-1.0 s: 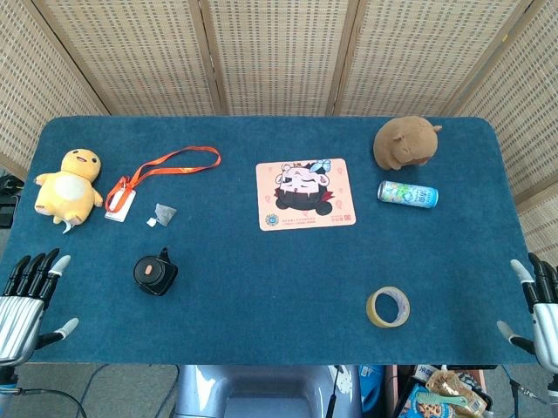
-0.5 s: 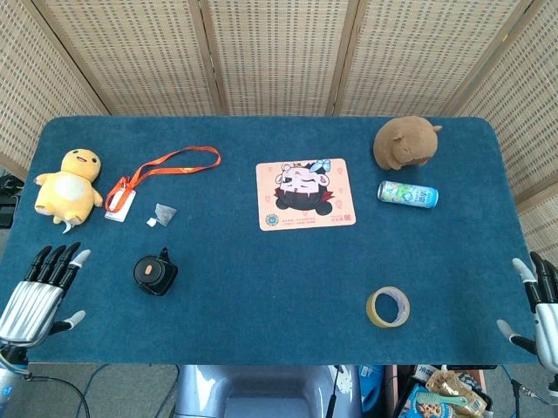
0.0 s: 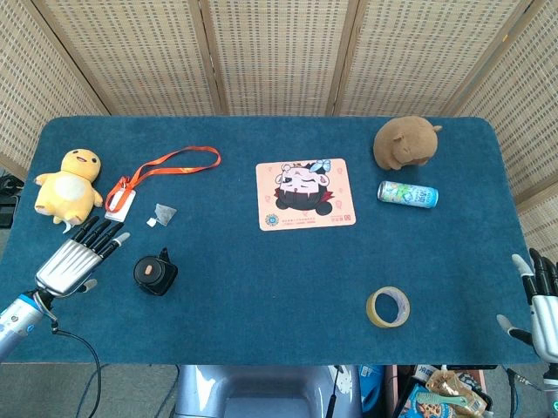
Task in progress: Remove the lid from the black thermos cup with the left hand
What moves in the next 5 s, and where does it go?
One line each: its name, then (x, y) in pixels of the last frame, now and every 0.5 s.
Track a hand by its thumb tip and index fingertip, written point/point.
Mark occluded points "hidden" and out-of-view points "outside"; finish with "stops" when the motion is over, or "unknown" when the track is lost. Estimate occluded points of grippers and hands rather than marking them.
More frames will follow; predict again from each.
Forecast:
black teapot-shaped cup: (156, 273) (156, 273) (165, 273) (181, 269) stops
round black lid with tan knob: (149, 270) (149, 270) (159, 270) (176, 266) (174, 266) (174, 266) (174, 266) (174, 266) (174, 266) (174, 266) (167, 260)
left robot hand: (95, 281)/(128, 234) (121, 274)/(146, 226) (147, 286)/(174, 239) (177, 290)/(202, 241) (175, 282)/(194, 240) (172, 271)/(184, 250) (164, 270)/(174, 255) (167, 268)/(176, 257) (169, 269)/(178, 259) (171, 268)/(178, 259) (164, 264)/(169, 255)

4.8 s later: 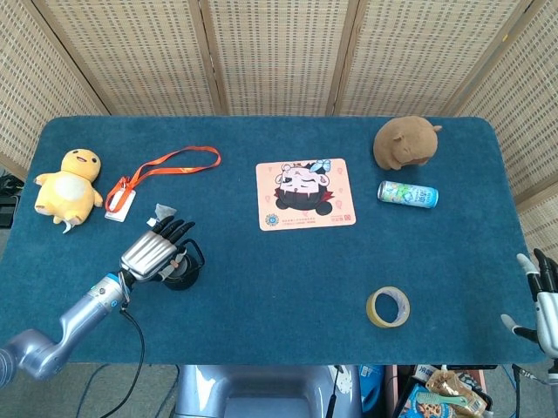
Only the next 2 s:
round black lid with tan knob: (175, 265) (153, 253) (138, 259) (127, 263) (127, 263)
left robot hand: (172, 267)/(178, 259) (152, 258)/(157, 249) (137, 259)/(146, 241) (127, 260)/(140, 217) (87, 276)/(78, 214)

